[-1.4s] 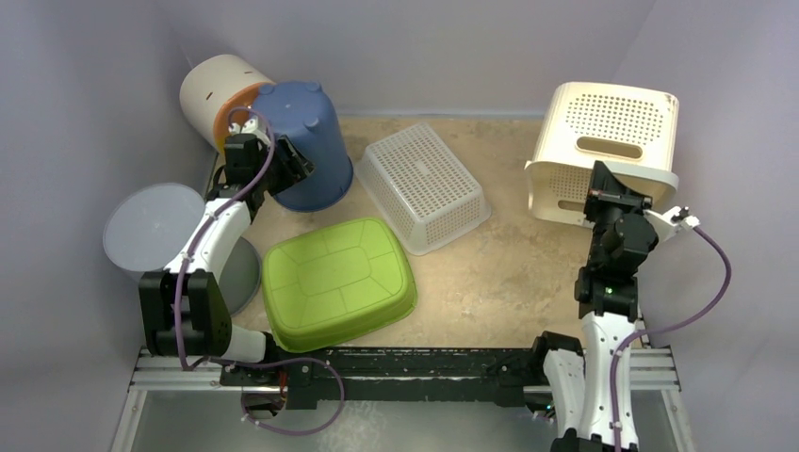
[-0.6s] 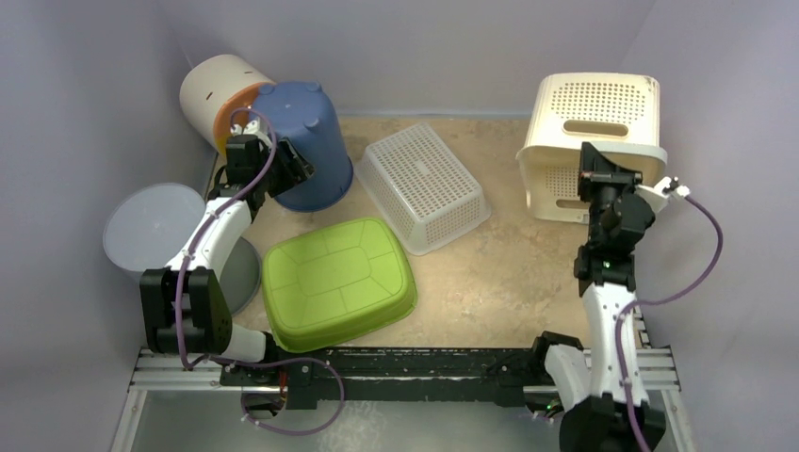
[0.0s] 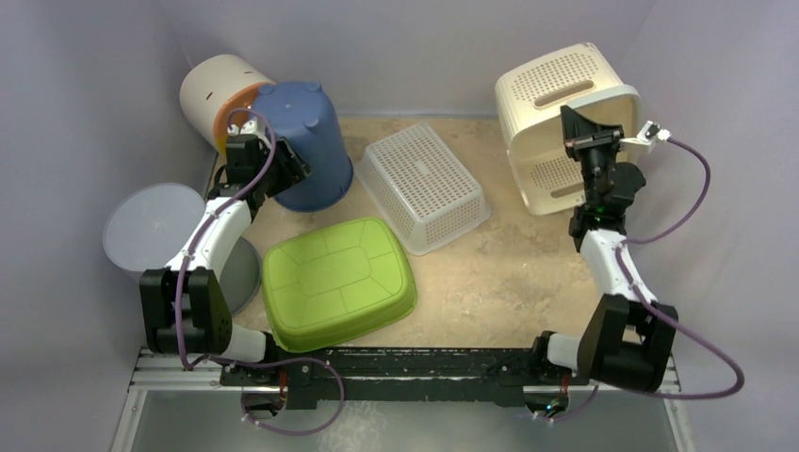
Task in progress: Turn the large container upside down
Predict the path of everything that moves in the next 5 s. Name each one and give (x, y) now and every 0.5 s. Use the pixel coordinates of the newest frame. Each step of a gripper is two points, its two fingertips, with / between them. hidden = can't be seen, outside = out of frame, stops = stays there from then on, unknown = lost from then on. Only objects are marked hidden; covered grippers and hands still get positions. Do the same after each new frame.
large cream perforated basket: (567, 126) (552, 112) (536, 98) (523, 92) (513, 97) (503, 102) (503, 102) (503, 102) (503, 102) (508, 102) (520, 103)
robot's right gripper: (564, 112)/(564, 112) (548, 71)/(548, 71) (548, 59)/(548, 59) (557, 46)/(563, 60) (547, 80)/(561, 97) (548, 62)/(571, 77) (544, 103)/(570, 114) (532, 101)/(551, 119) (537, 78)/(537, 103) (524, 68)/(521, 89) (516, 69)/(516, 70)

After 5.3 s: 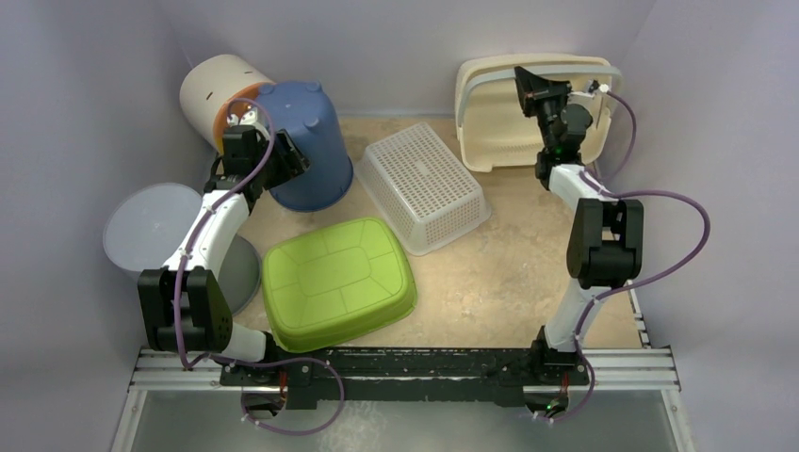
large cream perforated basket: (534, 111) (556, 134) (564, 143) (566, 142) (569, 140) (572, 138) (569, 129) (559, 100) (549, 121) (550, 136) (549, 136)
robot's right gripper: (519, 70)/(519, 70) (528, 119)/(528, 120) (536, 146)/(536, 149) (537, 119)/(537, 137) (541, 108)/(538, 126) (552, 86)/(548, 106) (543, 101)/(542, 103) (533, 86)/(533, 87) (526, 144)/(524, 146) (528, 168)/(519, 179) (524, 191)/(509, 214)

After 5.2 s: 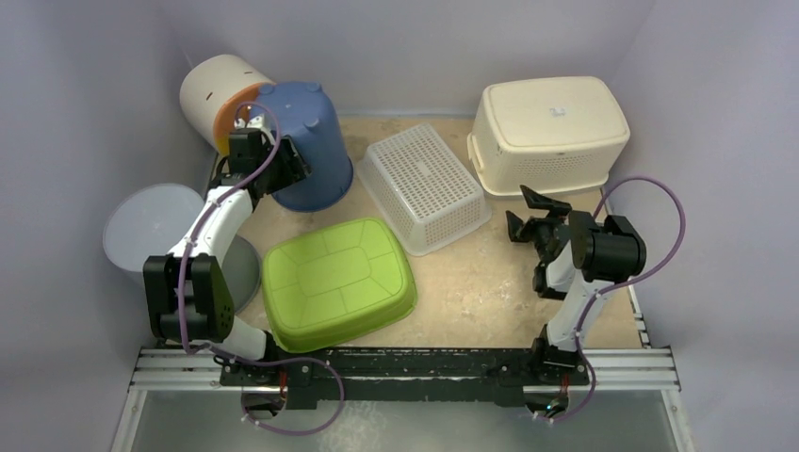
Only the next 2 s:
robot's left gripper: (290, 179)/(311, 169) (290, 178)/(312, 169) (284, 184)/(309, 175) (275, 184)/(303, 174) (271, 174)/(299, 164)
robot's right gripper: (523, 185)/(509, 208) (501, 75)/(521, 91) (481, 107)/(518, 109) (433, 125)/(470, 115) (431, 133)/(467, 121)

